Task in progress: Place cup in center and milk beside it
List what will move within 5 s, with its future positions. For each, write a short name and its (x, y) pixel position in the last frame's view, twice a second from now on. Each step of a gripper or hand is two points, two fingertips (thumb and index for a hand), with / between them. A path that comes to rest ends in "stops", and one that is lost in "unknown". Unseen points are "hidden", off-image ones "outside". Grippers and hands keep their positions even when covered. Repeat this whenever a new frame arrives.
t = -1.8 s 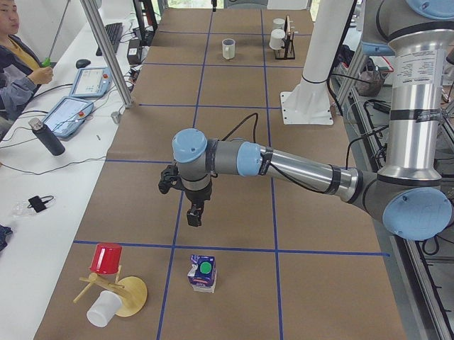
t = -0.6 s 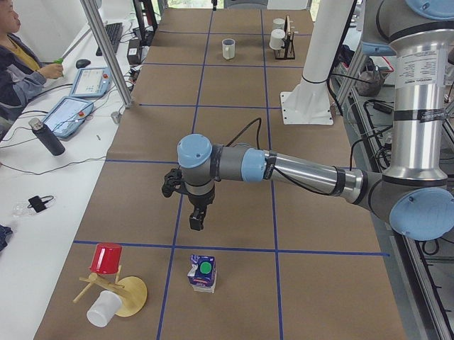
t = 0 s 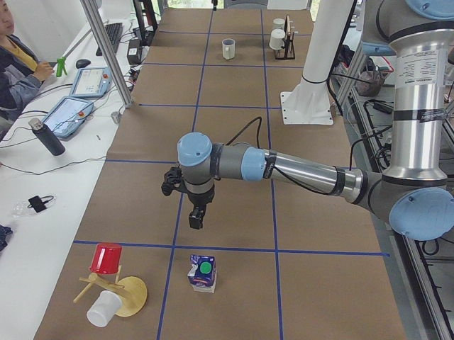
white cup: (228, 49) (228, 49) (228, 49) (228, 49) (228, 49) (228, 49) (228, 49) (228, 49) (228, 49) (224, 52) (218, 57)
robot's right gripper: (213, 11)/(212, 4) (215, 10)/(213, 3) (216, 11)/(214, 5) (217, 12)/(215, 6) (219, 17)/(217, 11) (222, 26)/(220, 20) (224, 36)/(222, 30) (226, 41)/(223, 35) (227, 44)/(224, 39) (225, 44)/(224, 43) (214, 50)/(214, 50)

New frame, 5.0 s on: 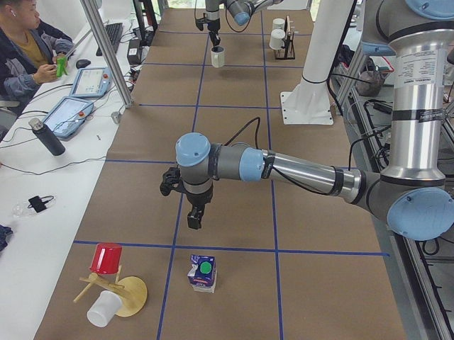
white cup: (218, 57) (208, 78) (202, 94) (201, 100) stops
blue and white milk carton: (203, 273) (203, 273) (203, 273) (203, 273) (203, 273) (203, 273) (203, 273) (203, 273) (203, 273) (199, 257) (194, 233)
hand on the left: (55, 66)/(57, 69) (55, 65)/(57, 68) (55, 64)/(57, 67) (57, 63)/(60, 66) (69, 60)/(74, 64) (80, 58)/(88, 62) (84, 57)/(92, 62) (84, 57)/(92, 62) (84, 57)/(92, 62) (68, 48)/(72, 50) (44, 33)/(42, 32)
hand on the right: (57, 57)/(62, 60) (57, 57)/(62, 60) (57, 56)/(62, 60) (57, 56)/(60, 59) (52, 55)/(50, 59) (47, 55)/(41, 59) stops
robot's left gripper: (198, 226)/(207, 203) (197, 226)/(206, 203) (196, 224)/(206, 202) (200, 230)/(209, 207) (199, 260)/(208, 235) (197, 276)/(205, 248) (196, 283)/(203, 255) (196, 285)/(202, 257) (195, 289)/(199, 260) (194, 283)/(198, 255) (193, 274)/(195, 255)
robot's right gripper: (213, 50)/(213, 50) (199, 72)/(199, 72) (195, 87)/(195, 87) (194, 89)/(190, 84) (193, 72)/(187, 65) (197, 60)/(192, 54) (199, 49)/(195, 42) (201, 47)/(197, 41) (203, 46)/(199, 40) stops

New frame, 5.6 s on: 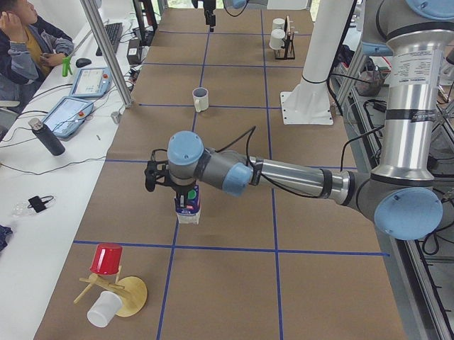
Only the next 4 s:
blue and white milk carton: (188, 204) (185, 154) (182, 107) stops
hand on the left: (16, 17)/(7, 12) (39, 37)/(37, 36) (62, 57)/(66, 60) (80, 57)/(89, 61) stops
robot's left gripper: (181, 207)/(182, 192) (171, 132)/(172, 121) (176, 101)/(177, 93) (176, 98)/(177, 91) (174, 97)/(177, 85) (185, 119)/(188, 103) (197, 170)/(205, 152) (200, 204)/(210, 183) (200, 205)/(209, 183)
robot's right gripper: (210, 32)/(206, 25) (219, 20)/(215, 13) (220, 18)/(217, 11) (221, 18)/(217, 11) (221, 18)/(217, 11) (220, 17)/(217, 10) (221, 15)/(218, 8) (224, 13)/(222, 7) (226, 14)/(224, 8)

